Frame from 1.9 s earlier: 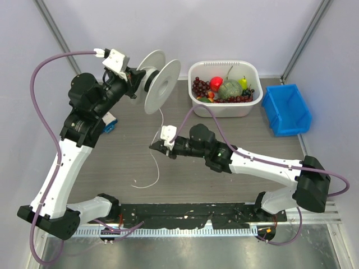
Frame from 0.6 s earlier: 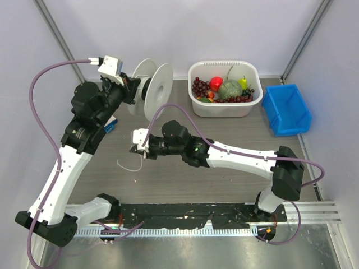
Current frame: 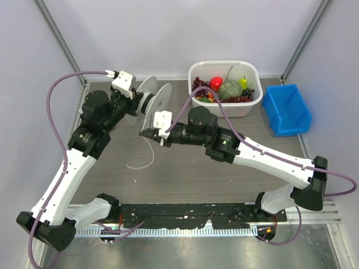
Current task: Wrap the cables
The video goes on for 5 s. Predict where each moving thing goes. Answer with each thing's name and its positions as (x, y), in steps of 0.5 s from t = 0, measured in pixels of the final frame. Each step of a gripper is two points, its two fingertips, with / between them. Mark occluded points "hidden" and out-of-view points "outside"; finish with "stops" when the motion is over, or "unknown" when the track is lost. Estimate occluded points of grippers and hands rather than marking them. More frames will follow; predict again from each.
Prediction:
white plastic spool: (149, 103) (153, 115) (161, 120) (166, 113) (165, 99) (161, 84) (159, 76) (161, 74) (167, 76) stops
thin white cable: (144, 134) (173, 114) (192, 105) (184, 114) (183, 116) (179, 99) (180, 83) (179, 82) (179, 88) (177, 93) (177, 99)
robot's left gripper: (142, 92)/(143, 93) (148, 103)/(148, 104) (154, 108)/(154, 109) (156, 96)/(157, 97) (152, 85)/(152, 85) (144, 70)/(145, 70) (142, 63)/(143, 63) (143, 59)/(144, 59) (149, 63)/(149, 63) (147, 62)/(148, 62) (148, 66)/(148, 66)
robot's right gripper: (140, 132)/(140, 132) (169, 105)/(169, 105) (201, 94)/(201, 94) (194, 106)/(194, 106) (188, 107)/(191, 104) (191, 120)/(198, 111) (201, 128)/(210, 114) (208, 134)/(215, 120) (202, 127)/(209, 114) (187, 149)/(188, 137) (182, 143)/(181, 132)

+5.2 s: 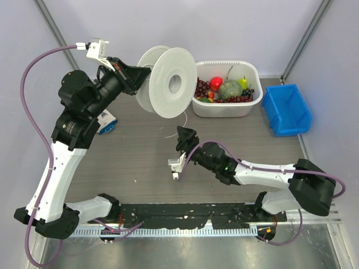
white plastic spool: (167, 81) (167, 84) (167, 86) (170, 92) (173, 109) (175, 123) (181, 133) (187, 136) (184, 133) (183, 132) (181, 131)
thin white cable: (178, 103) (178, 105) (178, 108) (171, 119) (169, 121) (172, 117) (180, 112) (184, 109) (185, 109) (188, 108) (191, 108)
robot's left gripper: (149, 68)/(149, 68) (148, 70)/(149, 70) (149, 71)/(150, 71) (155, 80)/(156, 80) (163, 99)/(164, 99) (169, 110)/(170, 110) (173, 119)/(173, 120) (180, 126)/(181, 126) (177, 123)/(178, 123) (175, 121)/(175, 122) (170, 124)/(171, 125)
robot's right gripper: (178, 138)/(177, 128) (171, 135)/(169, 126) (170, 131)/(170, 131) (163, 145)/(163, 145) (154, 132)/(154, 132) (156, 102)/(156, 102) (176, 75)/(176, 75) (185, 60)/(185, 60) (186, 60)/(186, 60) (191, 67)/(191, 67) (207, 66)/(207, 66)

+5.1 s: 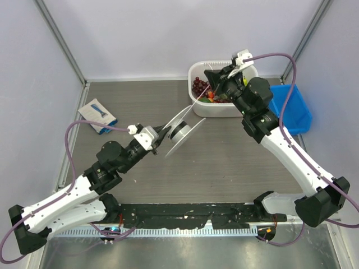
white plastic spool: (181, 131) (182, 135) (185, 127) (181, 109) (173, 90) (165, 78) (165, 85) (167, 98) (166, 112) (160, 113) (163, 106)
thin white cable: (192, 108) (195, 116) (196, 116) (192, 103) (186, 87) (178, 81) (171, 88) (168, 101) (166, 113) (160, 115) (163, 107)
robot's left gripper: (170, 125)/(171, 126) (173, 134)/(174, 135) (179, 128)/(179, 129) (169, 100)/(170, 100) (151, 83)/(152, 83) (143, 79)/(143, 78) (142, 81)/(142, 80) (151, 94)/(151, 93) (146, 110)/(146, 109) (146, 110)/(146, 110) (148, 107)/(148, 107)
robot's right gripper: (208, 70)/(208, 70) (206, 86)/(206, 86) (205, 102)/(205, 102) (206, 93)/(206, 93) (209, 78)/(209, 78) (199, 79)/(199, 79) (181, 87)/(182, 87) (165, 109)/(165, 109) (155, 122)/(155, 122) (156, 120)/(156, 120) (164, 112)/(164, 112)

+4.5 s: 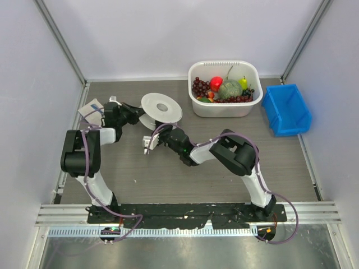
white plastic spool: (160, 113) (163, 105) (165, 100) (166, 99) (170, 98) stops
thin white cable: (160, 114) (163, 106) (165, 102) (166, 100) (170, 99) stops
robot's left gripper: (146, 110)/(146, 110) (148, 106)/(148, 106) (152, 103)/(152, 102) (152, 107)/(153, 102) (148, 112)/(150, 102) (146, 115)/(149, 105) (146, 116)/(149, 106) (146, 115)/(148, 105) (143, 110)/(147, 100) (134, 112)/(148, 104) (123, 121)/(141, 125)
robot's right gripper: (157, 119)/(157, 119) (166, 111)/(166, 111) (169, 106)/(169, 106) (170, 106)/(170, 106) (170, 106)/(170, 106) (169, 108)/(169, 106) (170, 113)/(169, 111) (173, 119)/(172, 116) (176, 131)/(176, 128) (194, 112)/(197, 107) (230, 111)/(244, 102)

